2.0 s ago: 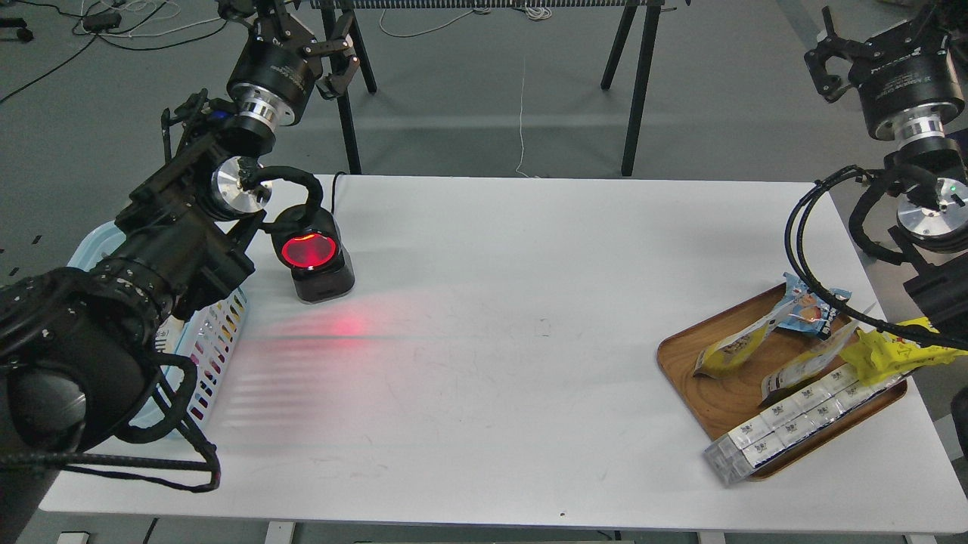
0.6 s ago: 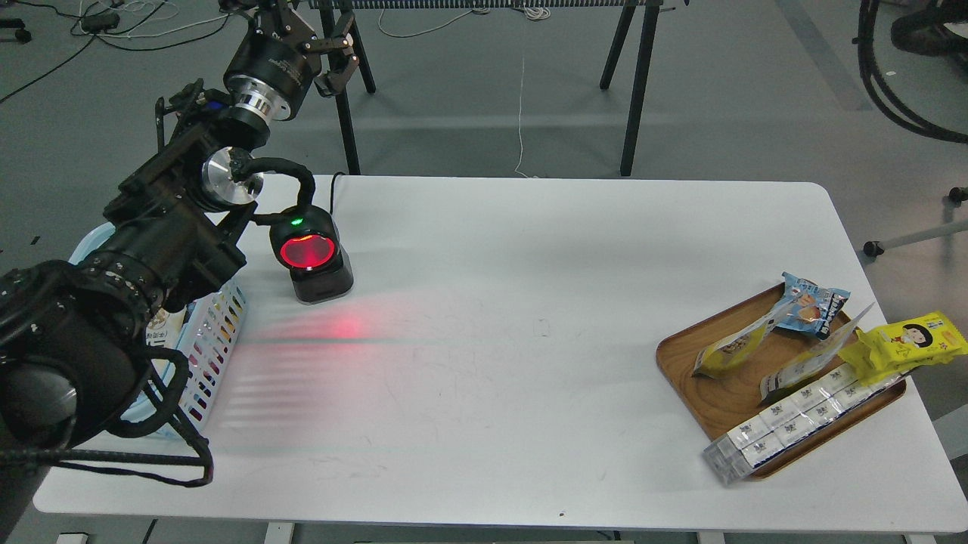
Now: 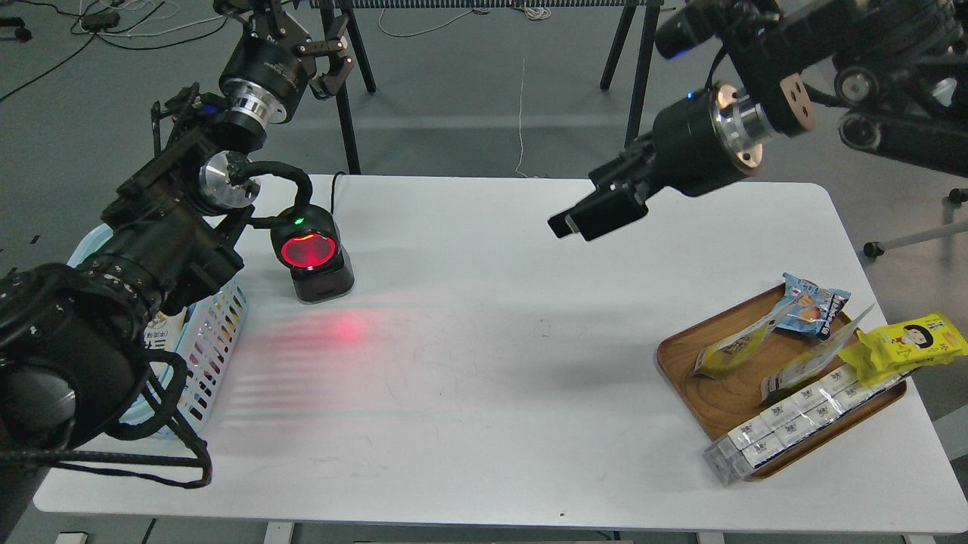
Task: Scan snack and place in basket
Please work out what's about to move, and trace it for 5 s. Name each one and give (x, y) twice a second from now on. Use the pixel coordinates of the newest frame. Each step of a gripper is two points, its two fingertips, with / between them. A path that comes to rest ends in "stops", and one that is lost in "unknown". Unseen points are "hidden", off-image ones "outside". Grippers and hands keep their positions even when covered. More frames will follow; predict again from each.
yellow and white snack pouch: (741, 345) (741, 345) (741, 345) (743, 341) (744, 337) (683, 318) (605, 301) (536, 309) (501, 330) (504, 341) (528, 346)
robot's left gripper: outside/(347, 35) outside/(343, 39) outside/(344, 43) outside/(345, 43) outside/(345, 43) outside/(344, 42) outside/(344, 43) outside/(343, 39) outside/(335, 41) outside/(332, 42) outside/(331, 50)
robot's right gripper: (549, 213)/(588, 175) (702, 334)/(715, 273) (760, 356)/(770, 303) (775, 335)/(782, 308) (776, 322)/(776, 322) (754, 296)/(754, 296) (649, 273)/(649, 273) (564, 288)/(564, 288) (537, 311)/(537, 310) (534, 321)/(534, 319) (538, 328)/(538, 325)

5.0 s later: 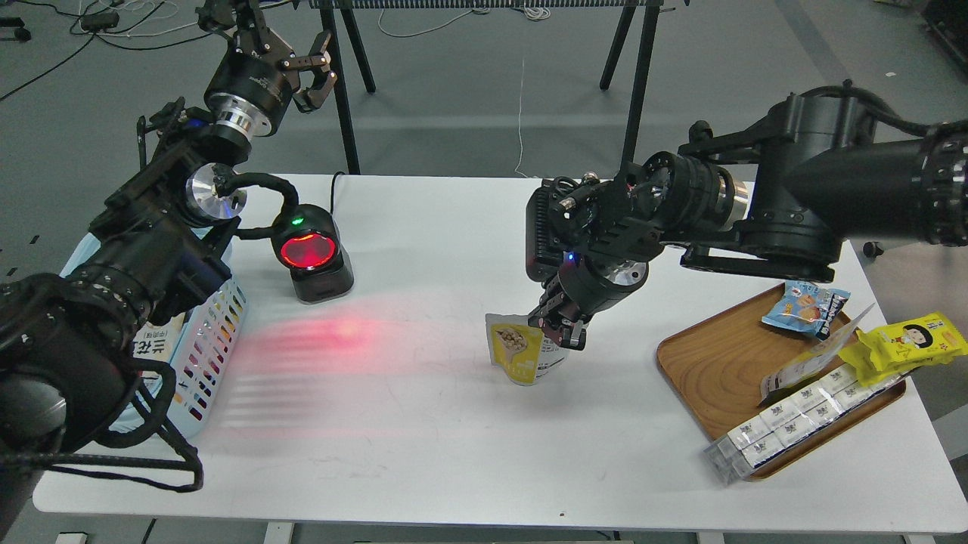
robot's left gripper: outside/(331, 50) outside/(318, 47) outside/(317, 37) outside/(331, 4) outside (604, 12)/(547, 30) (571, 254)/(539, 193) (527, 345)/(510, 284) (531, 352)/(519, 310) (531, 333)/(528, 322) (523, 319)/(523, 318)
robot's right gripper: (538, 328)/(538, 325) (543, 325)/(544, 280) (543, 193)/(574, 141) (661, 28)/(694, 51) outside/(806, 42) outside/(861, 15) (956, 43)/(867, 86) (937, 57)/(852, 98) (929, 57)/(845, 98) stops

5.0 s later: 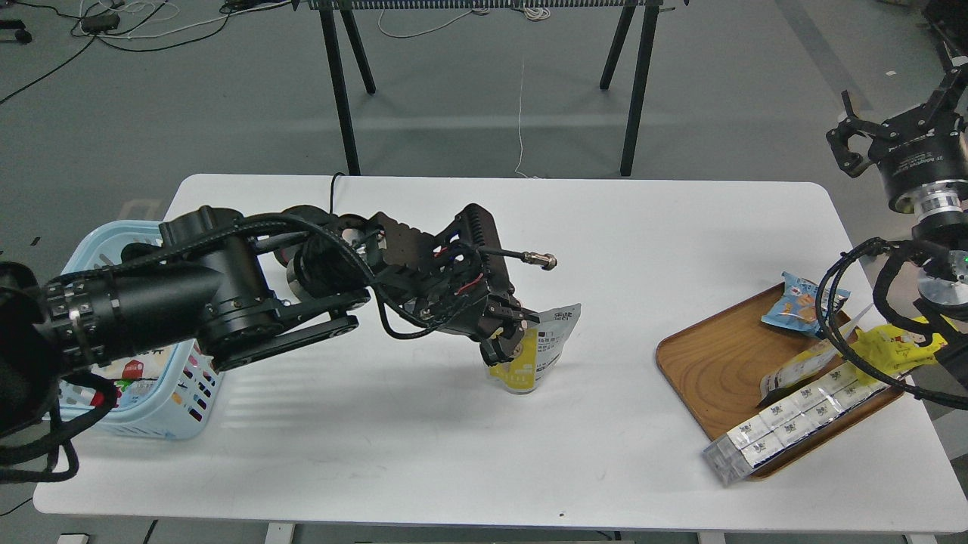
yellow and white snack pouch: (532, 346) (421, 296) (363, 292) (350, 289) (347, 288) (345, 282) (342, 277) (339, 254) (230, 204) (100, 255) (119, 279)
robot's left gripper: (524, 320)/(524, 319) (405, 272)/(405, 271) (347, 267)/(347, 266) (333, 264)/(333, 263) (333, 259)/(332, 258) (328, 260)/(328, 259) (327, 251)/(326, 250) (323, 225)/(323, 224) (189, 167)/(189, 166) (46, 222)/(45, 221) (61, 247)/(48, 230)

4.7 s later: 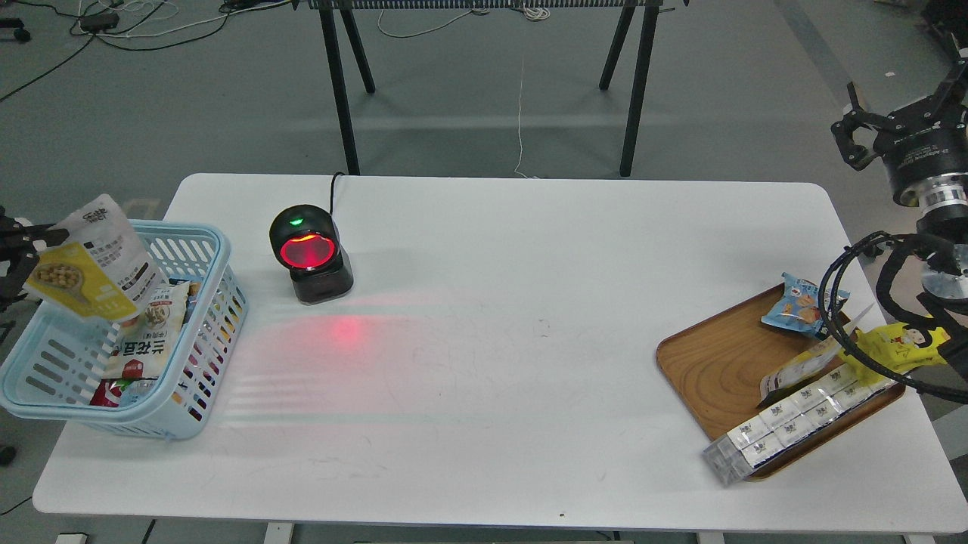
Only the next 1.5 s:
yellow and white snack pouch: (95, 263) (129, 286) (162, 309) (180, 322)
robot's left gripper: (47, 233)/(45, 232) (71, 265)/(36, 221) (144, 130)/(84, 105) outside
robot's right gripper: (935, 54)/(849, 96) (943, 51)/(856, 94) (947, 51)/(860, 93) (965, 30)/(872, 72)

